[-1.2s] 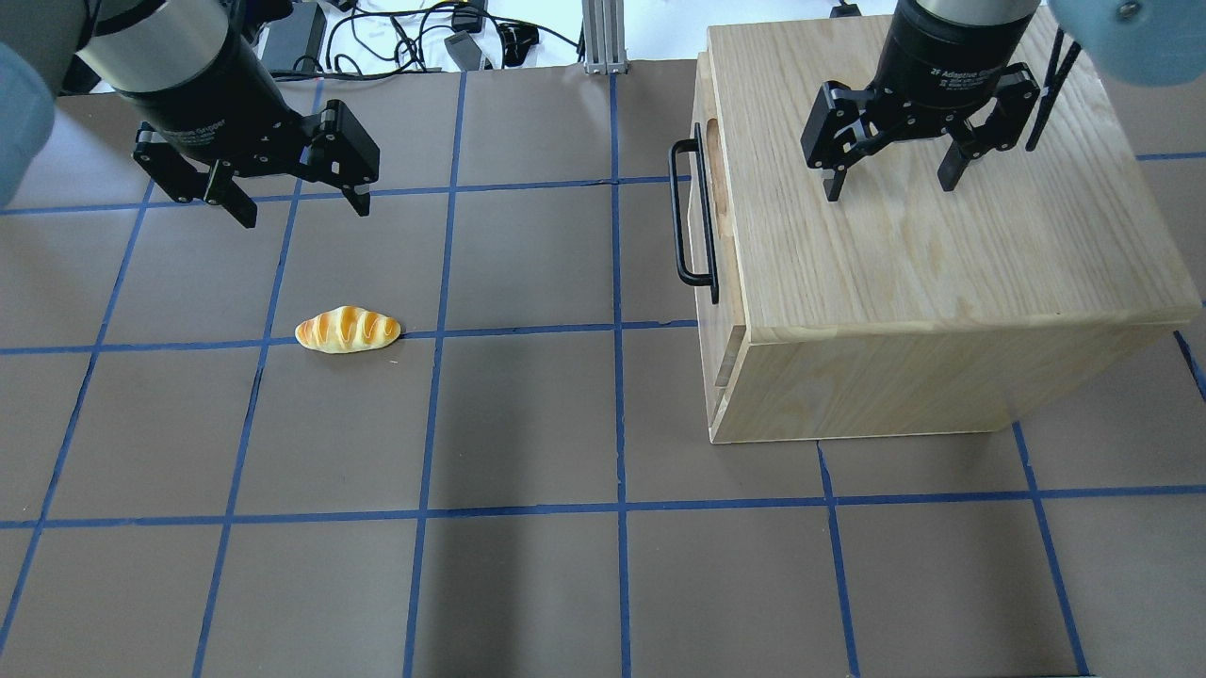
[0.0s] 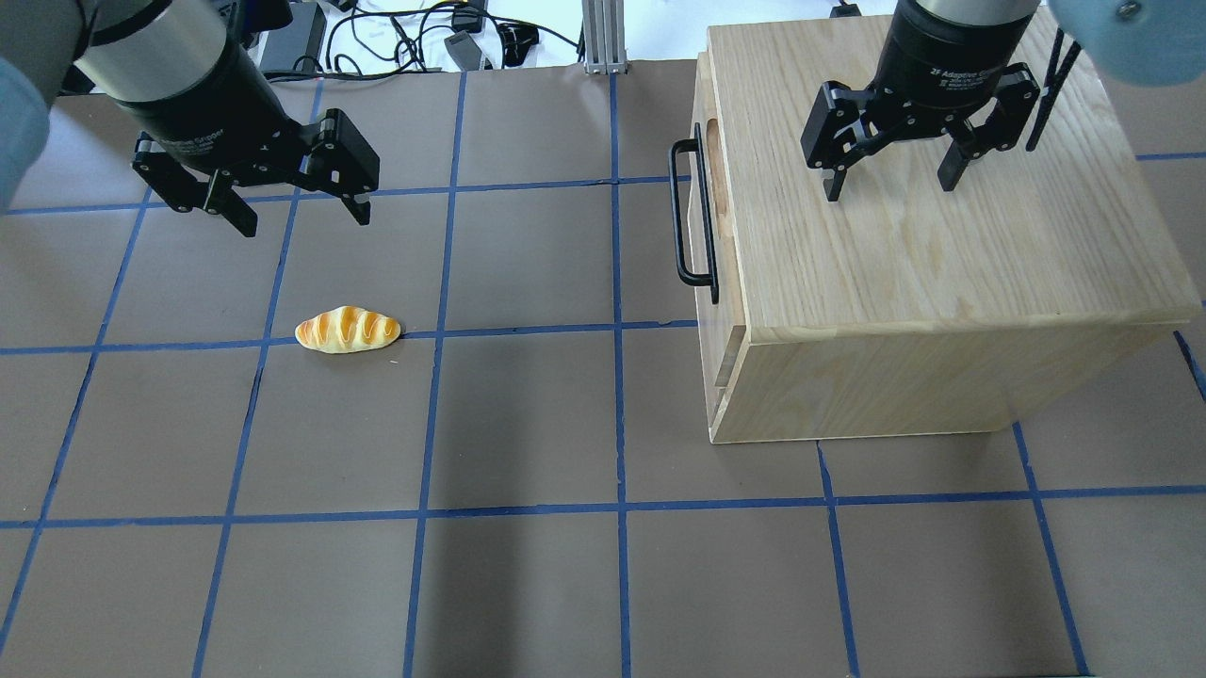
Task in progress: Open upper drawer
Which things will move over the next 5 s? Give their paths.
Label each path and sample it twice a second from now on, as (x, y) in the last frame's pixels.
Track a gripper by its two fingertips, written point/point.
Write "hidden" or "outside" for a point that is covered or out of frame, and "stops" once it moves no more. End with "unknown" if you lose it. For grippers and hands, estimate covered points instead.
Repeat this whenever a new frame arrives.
wooden drawer with black handle: (848, 218) (848, 218) (848, 218) (848, 218) (842, 218) (824, 219) (765, 220) (707, 222) stops
robot's left gripper: (259, 228)/(362, 216) (284, 241)/(384, 227) (434, 224)/(522, 207) (582, 216)/(663, 197) (613, 234)/(691, 217) (579, 219)/(655, 201) (508, 200)/(581, 176) (450, 179)/(520, 153) (411, 177)/(479, 148) (401, 185)/(477, 156) (306, 232)/(402, 206)

